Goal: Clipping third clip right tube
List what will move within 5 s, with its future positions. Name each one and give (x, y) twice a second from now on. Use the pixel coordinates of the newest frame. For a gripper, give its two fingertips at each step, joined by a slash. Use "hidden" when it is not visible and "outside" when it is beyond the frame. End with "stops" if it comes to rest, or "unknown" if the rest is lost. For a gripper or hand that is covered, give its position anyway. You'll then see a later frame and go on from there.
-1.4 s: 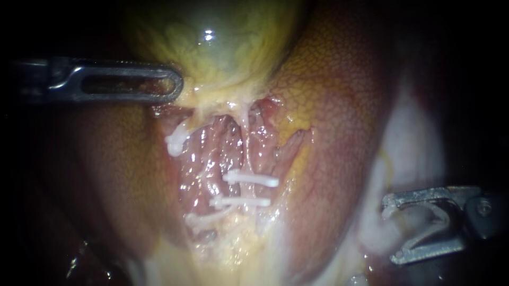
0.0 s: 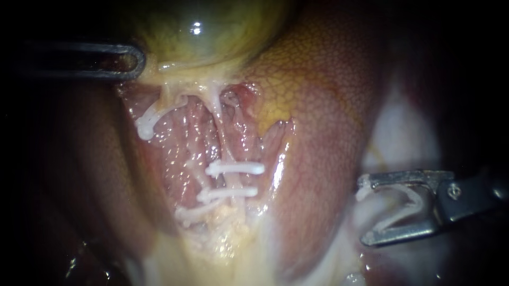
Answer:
white surgical clip: (391, 207) (344, 177) (303, 159) (279, 142) (269, 135) (271, 121) (253, 123) (237, 125) (224, 125) (211, 125) (210, 129)
left gripper: (144, 63)/(141, 58) (146, 63)/(143, 58) (147, 65)/(144, 60) (149, 67)/(146, 62) (149, 67)/(146, 63) (149, 68)/(146, 63) (150, 68)/(146, 63) (151, 68)/(148, 63) stops
right gripper: (359, 181)/(362, 240) (315, 156)/(311, 211) (280, 137)/(268, 188) (259, 123)/(245, 171) (249, 119)/(234, 161) (248, 108)/(235, 149) (232, 111)/(216, 147) (214, 114)/(204, 148) (197, 116)/(194, 149) (180, 118)/(184, 149) (178, 128)/(178, 140)

